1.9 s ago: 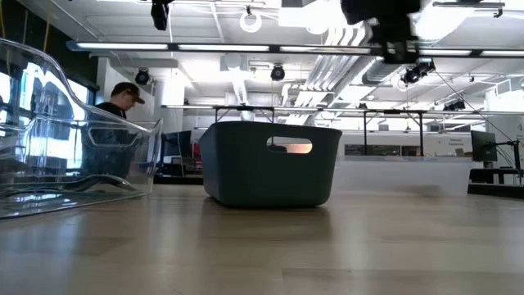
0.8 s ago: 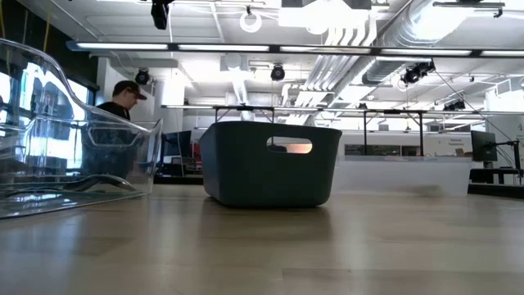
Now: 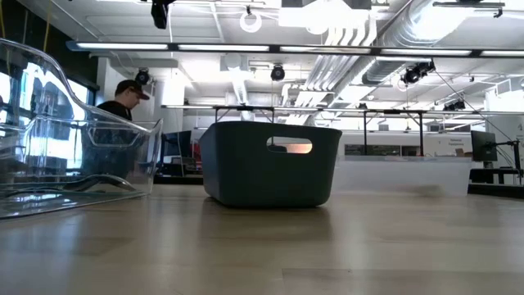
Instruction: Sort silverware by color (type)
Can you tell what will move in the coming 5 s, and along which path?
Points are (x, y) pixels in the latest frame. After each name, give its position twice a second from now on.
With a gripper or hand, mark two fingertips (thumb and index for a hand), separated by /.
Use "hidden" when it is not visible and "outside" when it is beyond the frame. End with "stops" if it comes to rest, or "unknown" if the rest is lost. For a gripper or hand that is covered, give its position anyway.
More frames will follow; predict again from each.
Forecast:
robot's right gripper: outside outside outside outside outside outside outside outside/(507, 59) outside outside outside

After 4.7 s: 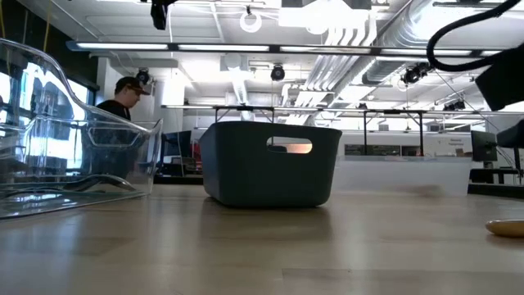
black spatula with wooden handle: (517, 228) (514, 221) (512, 208) (512, 147) (501, 11) (326, 34) (277, 20) stops
robot's right gripper: outside outside outside outside outside (309, 32)/(309, 32) (271, 3)/(271, 3) stops

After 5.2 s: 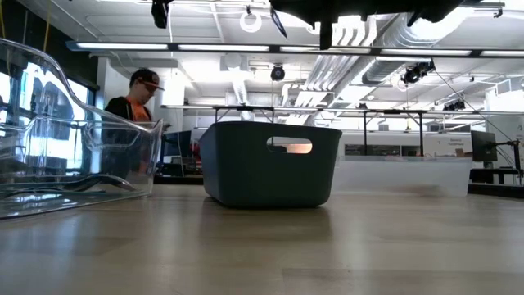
black spatula with wooden handle: (277, 20) (320, 29) (374, 49) (379, 69) (376, 93) (383, 101) (387, 106) (391, 128) (387, 152) (385, 167) (383, 174)
human hand: (166, 125)/(169, 128) (187, 124)/(190, 128) (211, 120)/(215, 123) outside outside outside outside outside outside outside outside
robot's right gripper: (272, 3)/(272, 3) (312, 28)/(312, 28) (385, 58)/(385, 58) (374, 71)/(374, 71) (384, 103)/(384, 103) (385, 105)/(385, 105) (393, 108)/(393, 108) (404, 131)/(404, 131) (392, 156)/(392, 156) (390, 178)/(390, 178) (382, 181)/(382, 181)

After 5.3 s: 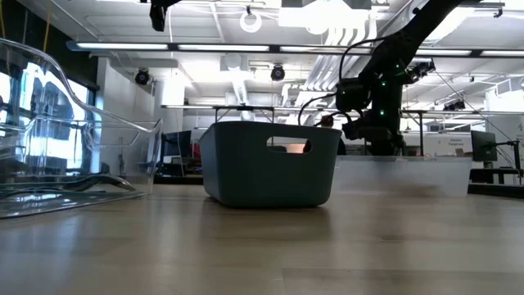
black spatula with wooden handle: (382, 175) (382, 176) (379, 187) stops
robot's right gripper: (381, 181)/(381, 181) (379, 181)/(379, 181) (383, 191)/(383, 191) (382, 191)/(383, 191) (381, 192)/(383, 191) (381, 192)/(386, 192) (380, 192)/(387, 192) (378, 176)/(384, 176) (387, 121)/(392, 125) (400, 70)/(404, 76) (392, 62)/(395, 68)

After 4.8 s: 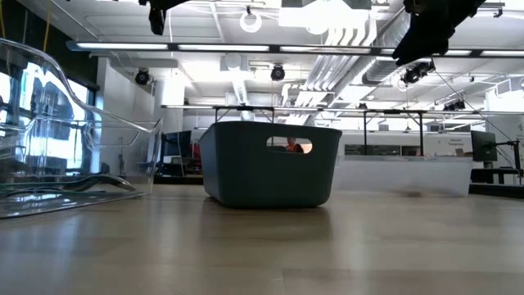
robot's right gripper: (395, 60)/(398, 66) (361, 30)/(363, 43) outside outside outside outside/(323, 12) outside outside outside outside outside

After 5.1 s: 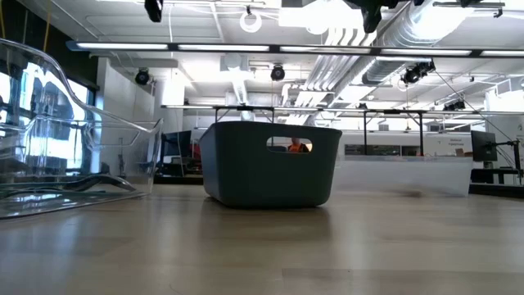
robot's left gripper: outside outside (138, 17)/(138, 17) (137, 30)/(137, 30) (137, 70)/(137, 70) (138, 75)/(138, 75) stops
robot's right gripper: outside outside (332, 1)/(332, 1) (333, 3)/(333, 3) outside outside outside outside (396, 9)/(396, 9) (395, 12)/(395, 12) (400, 10)/(400, 10)

